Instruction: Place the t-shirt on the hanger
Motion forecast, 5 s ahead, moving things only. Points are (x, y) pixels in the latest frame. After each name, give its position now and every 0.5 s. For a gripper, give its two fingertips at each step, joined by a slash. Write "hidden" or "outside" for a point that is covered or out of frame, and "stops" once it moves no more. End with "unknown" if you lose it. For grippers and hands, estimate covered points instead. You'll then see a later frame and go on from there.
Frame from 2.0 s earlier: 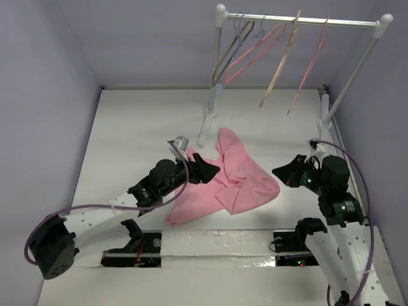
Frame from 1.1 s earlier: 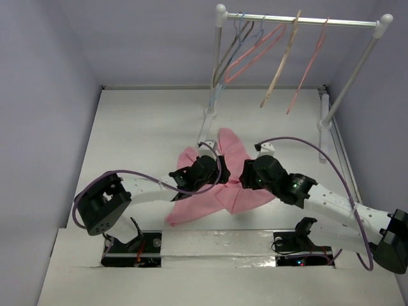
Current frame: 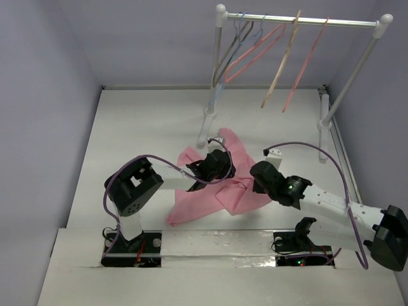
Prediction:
pink t-shirt: (222, 182) (212, 180) (180, 172) (180, 178) (187, 186) stops
robot's left gripper: (226, 169)/(232, 169) (215, 155)/(215, 155) (179, 115)/(179, 115) (212, 147)/(212, 147) (220, 150)/(220, 150) (221, 151)/(221, 151) (220, 153)/(220, 153) (212, 149)/(215, 149) (218, 170)/(219, 171) (220, 160)/(224, 161) (223, 153)/(225, 154)
robot's right gripper: (256, 181)/(256, 181) (246, 194)/(246, 194) (191, 190)/(191, 190) (235, 201)/(247, 201) (227, 167)/(238, 165) (217, 167)/(225, 162) (221, 163)/(225, 161) (225, 158)/(225, 158) (227, 153)/(227, 153) (231, 155)/(231, 155) (231, 161)/(231, 161)

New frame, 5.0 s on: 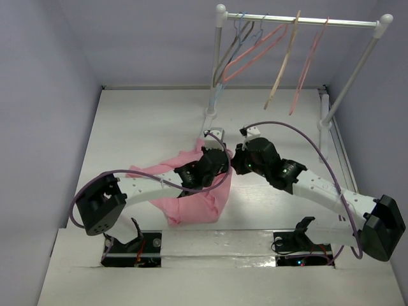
thin pink wire hanger: (308, 66) (310, 66) (309, 66) (308, 66) (307, 66) (310, 66) (311, 68) (312, 75) (301, 102) (282, 142) (270, 167)
robot's left gripper: (223, 153)/(225, 154) (221, 152)/(221, 152) (220, 155)/(220, 155) (224, 159)/(224, 159) (226, 159)/(226, 159) (225, 161)/(225, 161) (225, 161)/(225, 161) (225, 161)/(225, 161) (224, 162)/(224, 162) (221, 156)/(221, 156) (223, 138)/(223, 138)
robot's right gripper: (231, 161)/(231, 161) (231, 159)/(231, 159) (240, 153)/(240, 153) (255, 140)/(255, 140) (309, 65)/(324, 70) (309, 65)/(318, 67) (314, 66)/(314, 66) (323, 67)/(323, 67) (311, 98)/(311, 98) (290, 151)/(290, 151) (278, 177)/(278, 177)

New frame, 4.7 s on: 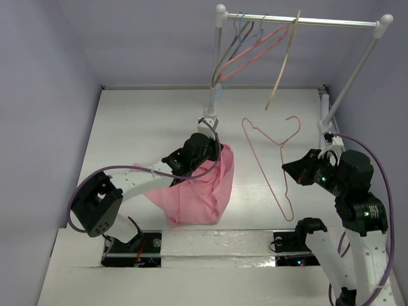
pink t-shirt: (193, 186) (194, 184) (195, 183) (197, 183) (199, 184) (199, 183) (197, 182) (194, 172) (193, 175) (193, 184) (193, 184)
thin pink wire hanger: (273, 161) (267, 172) (262, 180) (258, 175) (255, 171) (245, 166) (226, 159) (208, 149) (211, 157) (223, 171) (223, 170)
robot's left gripper: (221, 146)/(221, 146) (224, 138)/(224, 138) (225, 138)/(225, 138) (228, 142)/(228, 142) (235, 152)/(235, 152) (235, 152)/(235, 152) (227, 155)/(227, 155) (214, 151)/(214, 151) (197, 153)/(204, 153) (190, 152)/(196, 152) (197, 162)/(205, 163)
robot's right gripper: (283, 164)/(283, 164) (277, 182)/(277, 182) (276, 183)/(276, 183) (272, 179)/(272, 179) (269, 176)/(269, 176) (254, 176)/(254, 176) (239, 163)/(239, 163) (220, 149)/(220, 149) (212, 143)/(212, 143) (207, 148)/(207, 148) (233, 156)/(241, 155)

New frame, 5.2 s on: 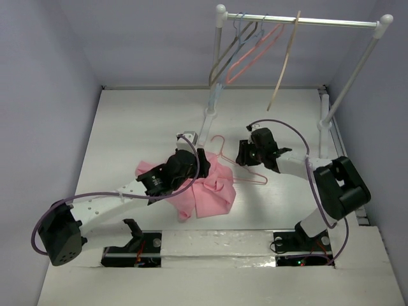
pink t-shirt: (193, 184) (193, 184) (192, 183) (189, 181) (188, 178) (187, 176) (187, 172) (186, 169) (185, 166) stops
thin pink wire hanger: (223, 170) (219, 172) (218, 171) (211, 171) (203, 168) (198, 163) (197, 160) (197, 156) (196, 153) (193, 151) (191, 150)
robot's left gripper: (199, 163)/(207, 164) (198, 160)/(207, 161) (195, 161)/(204, 162) (194, 160)/(204, 161) (188, 151)/(200, 151) (177, 150)/(190, 146) (190, 147)/(200, 143) (195, 150)/(199, 147) (194, 143)/(194, 143) (190, 145)/(190, 145) (189, 143)/(189, 143)
robot's right gripper: (235, 161)/(244, 160) (224, 163)/(228, 162) (230, 171)/(230, 171) (228, 165)/(228, 165) (211, 172)/(211, 172) (213, 166)/(214, 165) (212, 167)/(212, 167) (203, 167)/(203, 167) (195, 167)/(196, 167) (199, 176)/(207, 172) (207, 195)/(216, 192)

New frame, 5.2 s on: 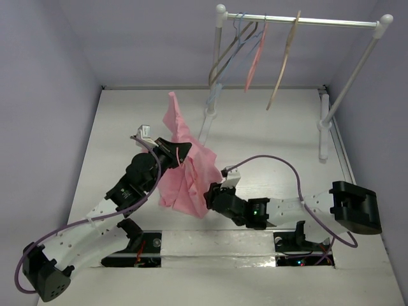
pink t-shirt: (184, 163) (184, 161) (186, 149) (191, 160) (192, 167) (192, 171) (194, 172) (194, 173) (194, 176) stops
thin pink wire hanger: (190, 149) (188, 147) (184, 130) (187, 147) (188, 155) (190, 160) (191, 162) (193, 163) (196, 165) stops
robot's left gripper: (189, 143)/(189, 143) (187, 140)/(187, 140) (185, 120)/(185, 120) (189, 139)/(189, 139) (191, 151)/(191, 151) (192, 153)/(192, 153) (191, 154)/(191, 154) (179, 151)/(188, 147) (174, 124)/(184, 119) (181, 125)/(188, 122) (183, 123)/(183, 123)
robot's right gripper: (205, 191)/(215, 190) (206, 190)/(206, 190) (207, 198)/(207, 198) (195, 198)/(195, 198) (198, 205)/(208, 201) (188, 184)/(193, 181) (188, 176)/(192, 175) (192, 177)/(192, 177) (195, 181)/(196, 181) stops

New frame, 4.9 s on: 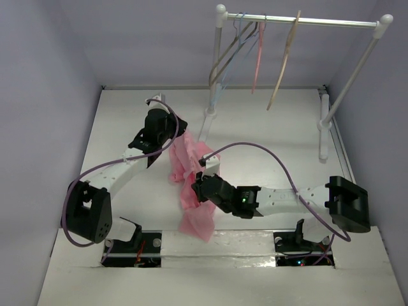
pink t-shirt: (194, 178) (194, 179) (196, 180) (199, 184) (200, 185) (199, 186) (199, 187) (200, 188) (205, 191) (215, 184) (218, 193)
thin pink wire hanger: (196, 168) (196, 167) (200, 171) (204, 175) (205, 177) (203, 177) (203, 177) (206, 178) (212, 181) (226, 177) (227, 185)
robot's left gripper: (184, 123)/(184, 123) (183, 121)/(184, 121) (180, 122)/(183, 120) (175, 120)/(182, 117) (179, 130)/(187, 126) (187, 127)/(187, 127) (187, 132)/(190, 130) (185, 128)/(185, 128) (166, 107)/(166, 107) (180, 149)/(188, 147) (180, 135)/(190, 132)
robot's right gripper: (194, 183)/(194, 183) (196, 184)/(196, 184) (204, 188)/(204, 188) (210, 194)/(210, 194) (210, 194)/(210, 194) (208, 195)/(208, 195) (208, 194)/(208, 194) (210, 196)/(210, 196) (215, 200)/(215, 200) (231, 191)/(231, 191) (237, 199)/(237, 199)

